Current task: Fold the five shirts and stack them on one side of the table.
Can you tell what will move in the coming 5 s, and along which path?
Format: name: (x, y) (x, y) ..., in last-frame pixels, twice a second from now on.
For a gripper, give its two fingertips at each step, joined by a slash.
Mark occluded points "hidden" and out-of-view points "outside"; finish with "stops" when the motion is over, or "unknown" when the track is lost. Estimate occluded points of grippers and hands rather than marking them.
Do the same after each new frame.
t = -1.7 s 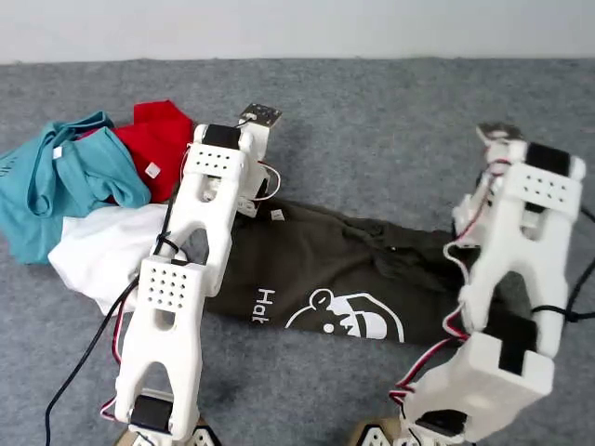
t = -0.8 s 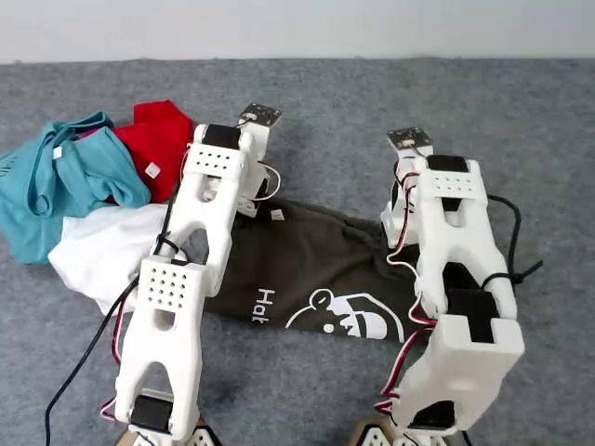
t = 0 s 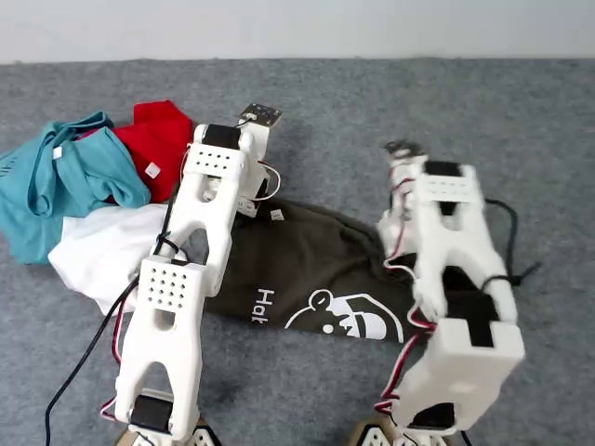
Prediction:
dark olive printed T-shirt: (344, 273) (346, 274) (347, 275) (349, 275) (349, 275) (347, 275) (342, 273) (335, 269) (297, 263) (284, 260) (277, 259)
left gripper: (234, 218)/(227, 216) (231, 226)/(224, 223) (228, 233)/(221, 230) (228, 234)/(220, 231) (228, 234)/(220, 231) (228, 237)/(220, 234) (227, 238)/(220, 236) (227, 230)/(219, 228) (213, 202)/(205, 200) (159, 193)/(151, 192) (158, 194)/(150, 193)
right gripper: (395, 256)/(404, 256) (430, 261)/(439, 262) (464, 266)/(474, 269) (473, 273)/(493, 281) (472, 283)/(497, 291) (468, 284)/(485, 289) (461, 272)/(470, 275) (450, 248)/(458, 251) (374, 240)/(382, 239) (297, 232)/(305, 229) (256, 238)/(263, 233)

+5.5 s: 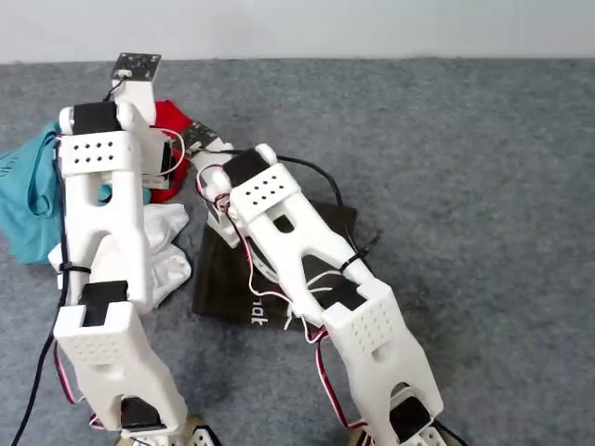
dark olive printed T-shirt: (272, 259) (267, 260) (266, 260) (266, 260) (266, 260) (266, 260) (266, 260) (266, 260) (266, 260) (266, 260) (303, 239)
left gripper: (156, 194)/(148, 193) (117, 180)/(109, 180) (114, 175)/(106, 175) (92, 166)/(84, 167) (88, 166)/(80, 167) (88, 166)/(80, 167) (94, 168)/(86, 169) (103, 171)/(95, 172) (110, 172)/(102, 173) stops
right gripper: (235, 242)/(242, 236) (206, 253)/(213, 247) (199, 269)/(205, 264) (201, 276)/(212, 263) (220, 258)/(236, 241) (206, 275)/(223, 258) (231, 267)/(250, 251) (286, 235)/(310, 222) (294, 235)/(319, 222) (304, 235)/(312, 231) (350, 217)/(358, 216)

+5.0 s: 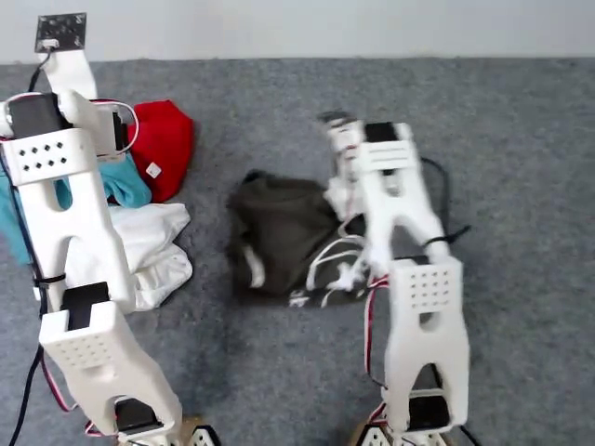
dark olive printed T-shirt: (303, 239) (426, 198) (502, 224) (524, 240) (532, 252) (534, 255) stops
left gripper: (113, 172)/(104, 173) (113, 172)/(104, 173) (116, 177)/(107, 177) (117, 178)/(108, 179) (117, 178)/(109, 179) (117, 178)/(109, 179) (117, 178)/(109, 179) (120, 183)/(112, 184) stops
right gripper: (350, 217)/(358, 216) (476, 195)/(484, 199) (556, 235)/(563, 241) outside outside (573, 223)/(586, 237) (572, 234)/(582, 245) (577, 230)/(586, 240) (582, 264)/(590, 273) (586, 284)/(593, 291) (551, 258)/(559, 264)

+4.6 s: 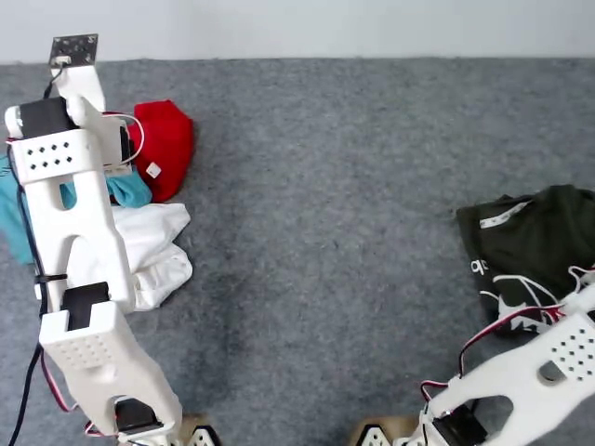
left gripper: (121, 184)/(113, 185) (121, 184)/(113, 185) (121, 184)/(113, 185) (122, 187)/(114, 188) (124, 191)/(116, 192) (125, 191)/(116, 192) (125, 191)/(116, 192) (115, 213)/(96, 218) (103, 241)/(70, 251) (97, 259)/(78, 264) (113, 228)/(100, 230)
right gripper: (587, 286)/(593, 294) (543, 251)/(550, 257) (499, 216)/(507, 220) (470, 203)/(478, 206) (465, 199)/(474, 201) (460, 200)/(469, 202) (442, 206)/(451, 209) (447, 200)/(456, 203) (458, 191)/(467, 193) (458, 193)/(467, 195) (439, 199)/(448, 201)

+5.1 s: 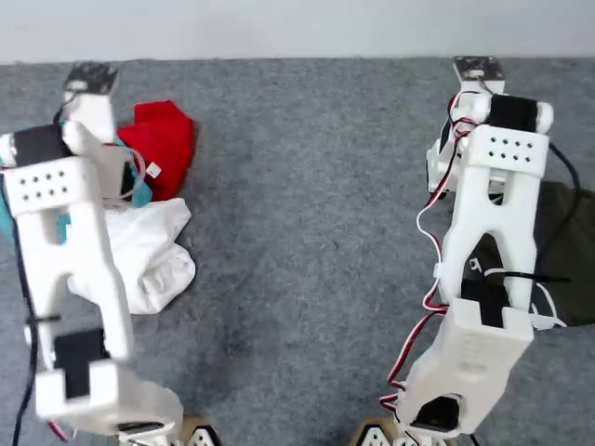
white T-shirt: (128, 255) (128, 255) (128, 255) (132, 255) (136, 251) (138, 249) (138, 249) (141, 248) (149, 247) (163, 242) (164, 243)
left gripper: (117, 219)/(105, 221) (111, 239)/(94, 242) (105, 258)/(82, 263) (104, 256)/(92, 259) (165, 229)/(155, 226) (177, 221)/(160, 218) (120, 244)/(88, 248) (118, 248)/(89, 254) (136, 240)/(126, 240) (192, 212)/(182, 207) (146, 237)/(134, 233)
right gripper: (434, 200)/(443, 202) (434, 204)/(443, 205) (433, 207)/(443, 209) (433, 208)/(443, 210) (443, 221)/(452, 223) (451, 231)/(460, 234) (452, 232)/(461, 235) (450, 237)/(460, 239) (446, 247)/(456, 250) (446, 247)/(456, 250) (392, 238)/(407, 235)

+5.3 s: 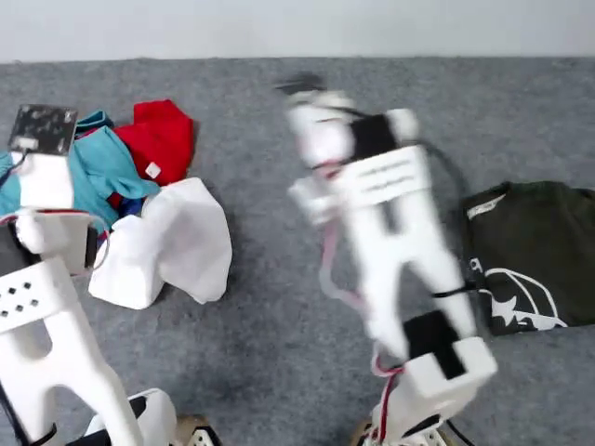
white T-shirt: (164, 243) (162, 243) (174, 238) (201, 181) (237, 172) (266, 230) (277, 253) (260, 269) (249, 282) stops
left gripper: (89, 265)/(76, 265) (73, 283)/(59, 284) (75, 287)/(62, 287) stops
right gripper: (311, 223)/(335, 212) (167, 255)/(190, 232) (198, 236)/(207, 227) (227, 180)/(235, 173) (261, 141)/(270, 133) (267, 172)/(275, 165) (218, 248)/(224, 242) (168, 293)/(180, 277) (238, 223)/(258, 203) (243, 216)/(264, 201) (260, 214)/(273, 206)

